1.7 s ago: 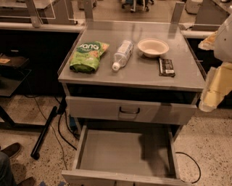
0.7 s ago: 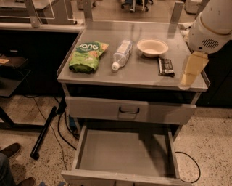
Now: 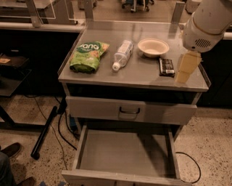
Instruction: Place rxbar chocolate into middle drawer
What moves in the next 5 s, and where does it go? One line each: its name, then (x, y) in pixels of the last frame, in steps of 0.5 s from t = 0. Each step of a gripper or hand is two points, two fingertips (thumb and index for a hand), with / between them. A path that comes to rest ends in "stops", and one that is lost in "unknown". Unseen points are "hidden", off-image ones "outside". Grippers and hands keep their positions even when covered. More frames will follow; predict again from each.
robot gripper with yellow fingers: (179, 85)/(177, 39) (172, 79)/(170, 40) (169, 76)/(169, 41) (168, 72)/(167, 42) (168, 72)/(167, 44) (169, 73)/(168, 46) (169, 73)/(168, 47) (171, 74)/(169, 48) (172, 75)/(171, 50) (172, 77)/(170, 52) (169, 81)/(166, 55)
human hand: outside outside outside outside outside (2, 108)/(1, 113) (5, 109)/(2, 116) (5, 109)/(2, 118) outside outside outside

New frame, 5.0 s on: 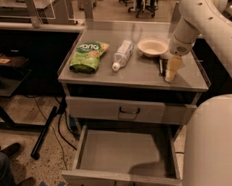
black rxbar chocolate bar: (167, 68) (167, 68) (167, 68) (167, 68) (166, 69) (165, 71) (165, 72) (165, 72) (168, 70) (171, 70) (170, 71)
robot gripper with yellow fingers: (169, 81)/(166, 55) (169, 82)/(164, 56) (169, 83)/(162, 56) (169, 83)/(163, 57) (169, 82)/(165, 61) (169, 81)/(167, 64) (169, 81)/(168, 66) (169, 80)/(168, 65) (172, 79)/(171, 64) (175, 80)/(174, 64) (174, 81)/(173, 65)

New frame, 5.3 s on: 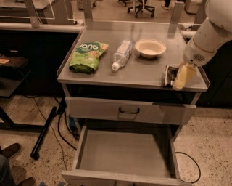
black rxbar chocolate bar: (173, 77) (172, 84) (175, 89) (174, 106) (171, 116) (167, 128) (159, 141) (156, 145) (152, 149) (150, 152) (148, 153)
robot gripper with yellow fingers: (177, 88)/(175, 71) (176, 95)/(175, 77) (179, 101)/(178, 82) (177, 119)/(177, 99) (175, 131)/(175, 110) (170, 141)/(170, 122) (162, 154)/(163, 137) (158, 157)/(159, 141) (154, 161)/(156, 146) (151, 164)/(154, 149) (148, 164)/(151, 150)

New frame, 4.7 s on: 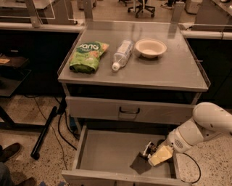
black rxbar chocolate bar: (151, 152) (147, 153) (145, 154) (145, 154) (141, 154) (136, 154) (133, 157) (130, 159) (127, 161) (126, 160) (125, 160)
robot gripper with yellow fingers: (151, 164)/(154, 149) (147, 165)/(150, 151) (144, 164)/(147, 151) (144, 163)/(147, 151) (140, 163)/(142, 152) (134, 162)/(137, 152) (131, 164)/(133, 155) (128, 167)/(130, 157) (125, 168)/(127, 158) (123, 167)/(126, 158) (122, 165)/(124, 157)

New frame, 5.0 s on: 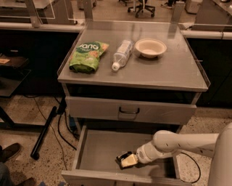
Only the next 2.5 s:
robot gripper with yellow fingers: (122, 165)/(124, 157) (122, 166)/(125, 158) (123, 166)/(125, 158) (122, 166)/(125, 159) (120, 166)/(124, 161) (119, 166)/(124, 162)

